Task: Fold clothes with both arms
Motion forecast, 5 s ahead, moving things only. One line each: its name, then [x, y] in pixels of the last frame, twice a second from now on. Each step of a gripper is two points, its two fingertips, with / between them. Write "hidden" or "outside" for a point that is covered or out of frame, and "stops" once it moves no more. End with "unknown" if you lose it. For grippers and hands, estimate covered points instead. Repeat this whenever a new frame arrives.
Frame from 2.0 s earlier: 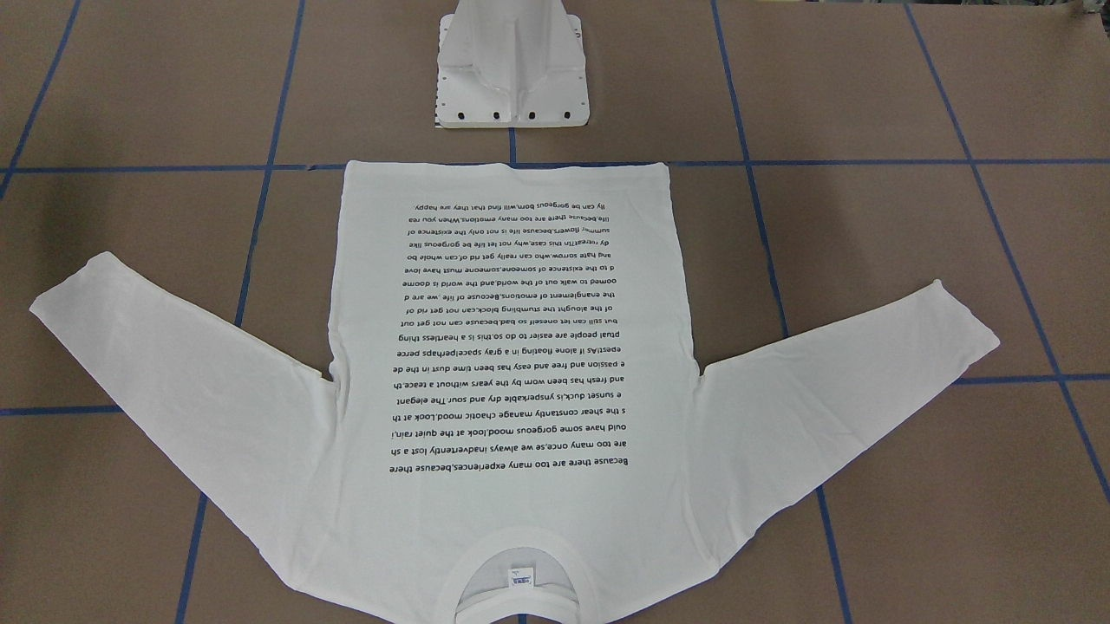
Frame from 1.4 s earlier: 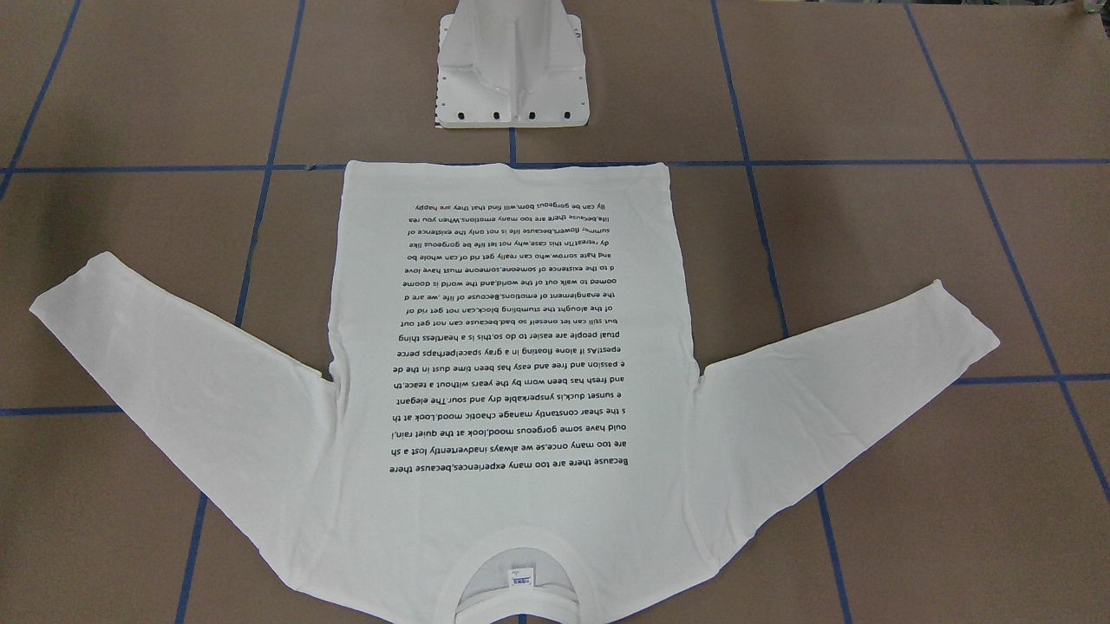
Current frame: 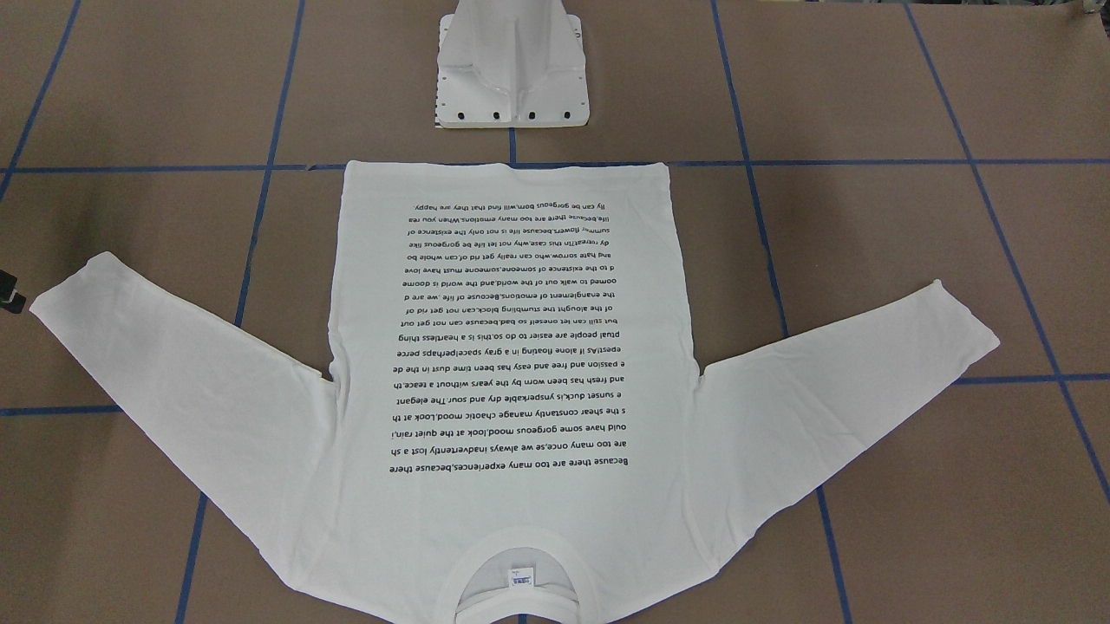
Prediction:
robot's right gripper: [17, 306]/outside [53, 313]/outside [51, 308]/[2, 300] [54, 305]/[9, 294] [58, 305]/[18, 294] [62, 307]/[23, 298] [64, 316]/[26, 306] [61, 316]/[43, 310] [66, 300]/[65, 300] [83, 295]/[83, 295] [165, 321]/[165, 321]

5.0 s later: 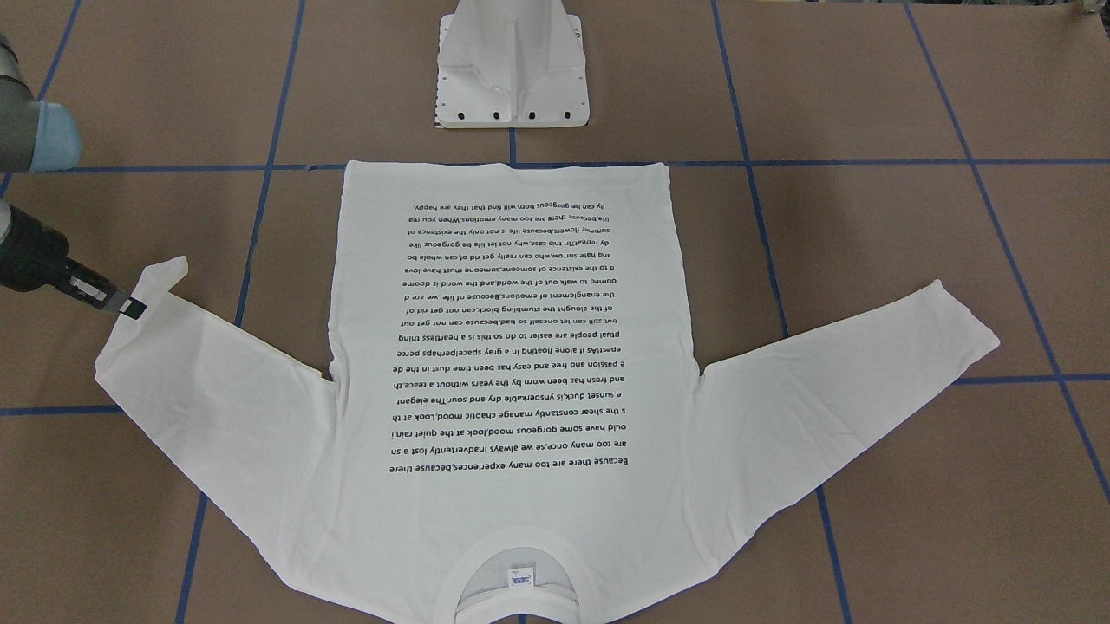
white long-sleeve shirt with black text: [519, 404] [532, 406] [546, 408] [554, 409] stops
robot's left gripper: outside outside outside outside outside outside outside/[1100, 254] outside/[1086, 251] outside/[1087, 263] outside/[1077, 317] [1068, 347]/[1019, 339]
robot's right gripper: [176, 325]/[176, 325] [348, 388]/[347, 387] [544, 424]/[543, 424] [656, 405]/[655, 404] [695, 390]/[694, 389] [712, 392]/[695, 384] [742, 387]/[681, 363] [645, 420]/[588, 389] [427, 445]/[381, 410] [207, 425]/[169, 399] [153, 407]/[117, 383]

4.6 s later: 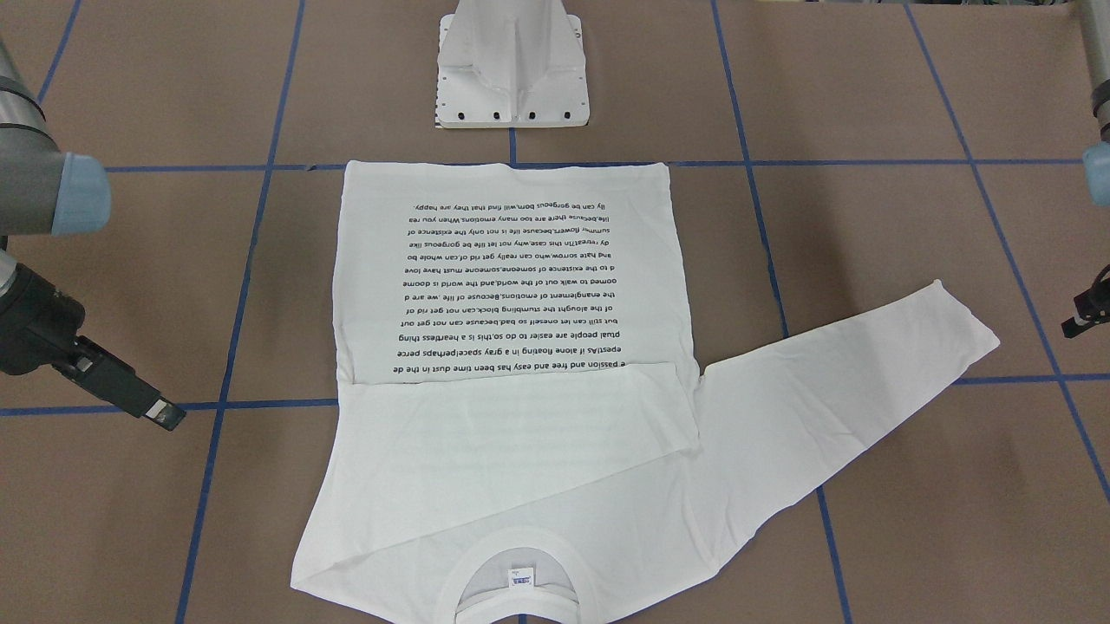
white long-sleeve shirt with black text: [557, 407] [557, 407] [557, 407] [557, 407] [557, 407] [557, 407] [556, 407] [554, 407] [545, 407] [534, 407] [523, 407]
robot's left gripper: outside/[1065, 331] [1060, 345]/[1013, 337] [1016, 339]/[976, 331] [1003, 337]/[972, 330] [1003, 337]/[974, 331] [992, 335]/[982, 333] [981, 333]/[980, 333] [944, 320]/[944, 319] [867, 291]/[867, 291] [688, 263]/[687, 263] [505, 279]/[505, 279]
robot's right gripper: [182, 421]/[145, 396] [152, 406]/[116, 382] [151, 405]/[115, 381] [150, 405]/[114, 381] [151, 405]/[114, 381] [151, 404]/[115, 381] [151, 405]/[115, 381] [152, 403]/[116, 379] [141, 400]/[107, 375] [60, 383]/[26, 362] [41, 374]/[6, 355]

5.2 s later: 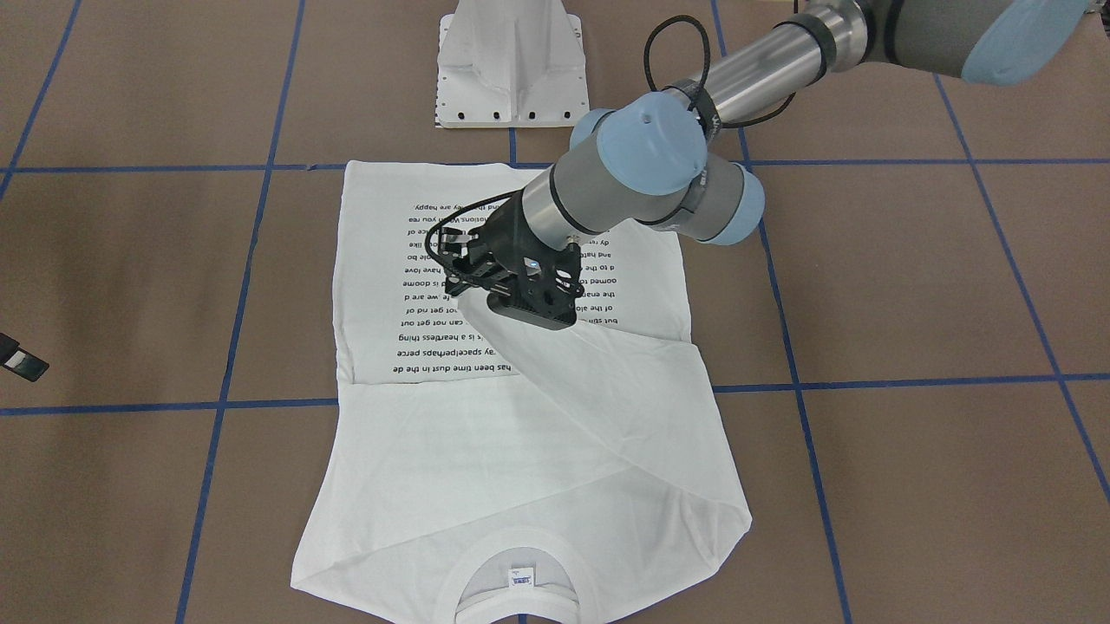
robot's left gripper: [453, 289]/[453, 289] [368, 285]/[368, 285] [365, 294]/[364, 294] [388, 304]/[341, 293] [537, 324]/[488, 310] [697, 345]/[653, 333] [752, 322]/[708, 308] [757, 321]/[711, 306] stops
robot's right gripper: [41, 373]/[5, 355] [41, 369]/[5, 351] [42, 372]/[6, 354] [104, 374]/[65, 357] [271, 311]/[229, 298] [370, 201]/[325, 185] [375, 168]/[336, 149] [367, 161]/[333, 140] [368, 163]/[335, 143] stops

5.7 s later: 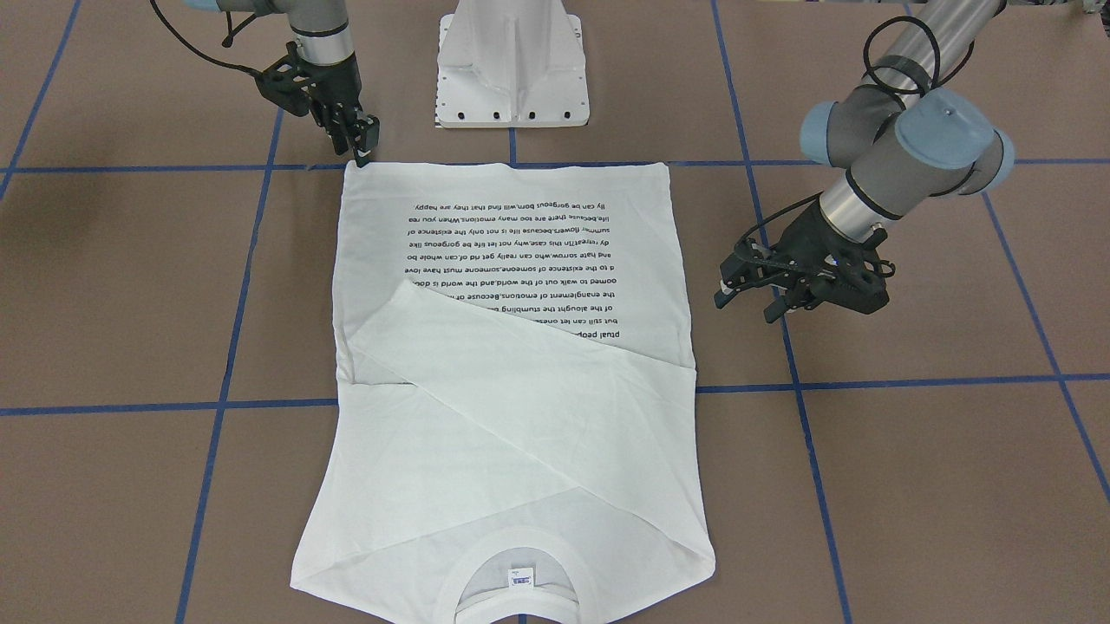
robot's left gripper: [763, 320]/[717, 305] [764, 318]/[718, 304] [773, 304]/[728, 290] [759, 289]/[716, 279] [688, 205]/[649, 204] [676, 162]/[639, 168] [681, 168]/[647, 176] [678, 171]/[649, 178] [671, 166]/[648, 172] [659, 168]/[658, 168] [643, 142]/[642, 142]

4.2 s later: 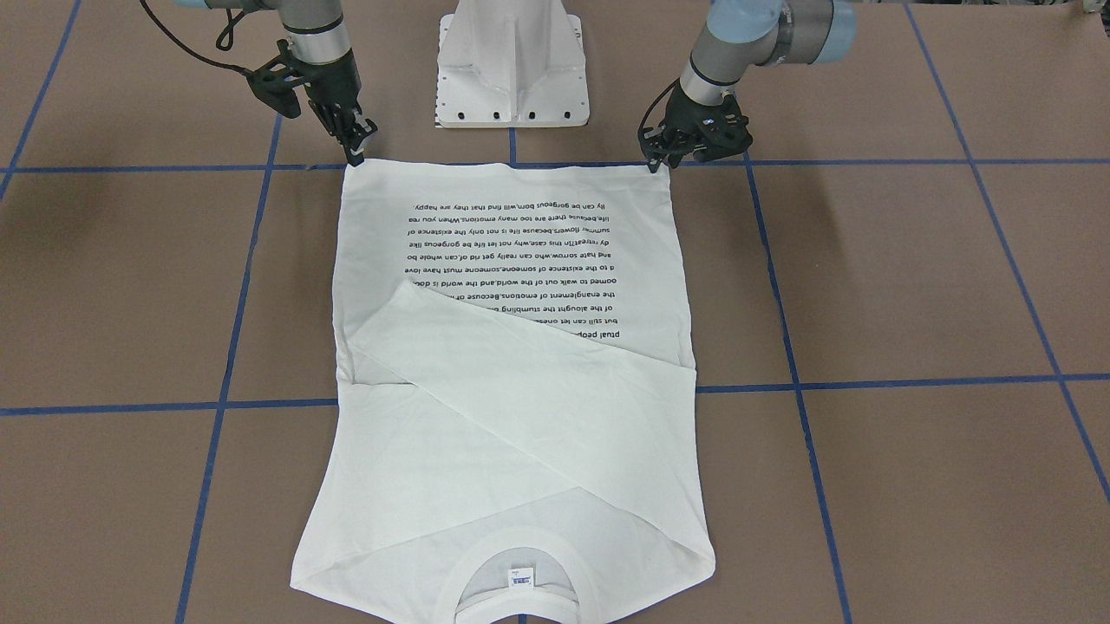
white long-sleeve shirt with black text: [512, 404] [512, 404] [505, 381] [497, 356] [493, 351] [496, 380] [498, 410] [499, 432] stops
robot's left gripper: [668, 166]/[649, 170] [656, 164]/[656, 164] [632, 119]/[632, 119] [628, 87]/[628, 87] [629, 133]/[628, 133] [666, 262]/[666, 262] [725, 391]/[725, 391] [716, 479]/[716, 479] [715, 497]/[715, 497] [714, 498]/[699, 504] [724, 492]/[689, 505]
robot's right gripper: [357, 165]/[357, 165] [357, 164]/[357, 164] [335, 138]/[335, 138] [322, 88]/[322, 88] [312, 132]/[312, 132] [292, 252]/[292, 252] [263, 392]/[263, 392] [280, 479]/[280, 479] [283, 485]/[283, 485] [282, 485]/[282, 485] [271, 486]/[271, 486]

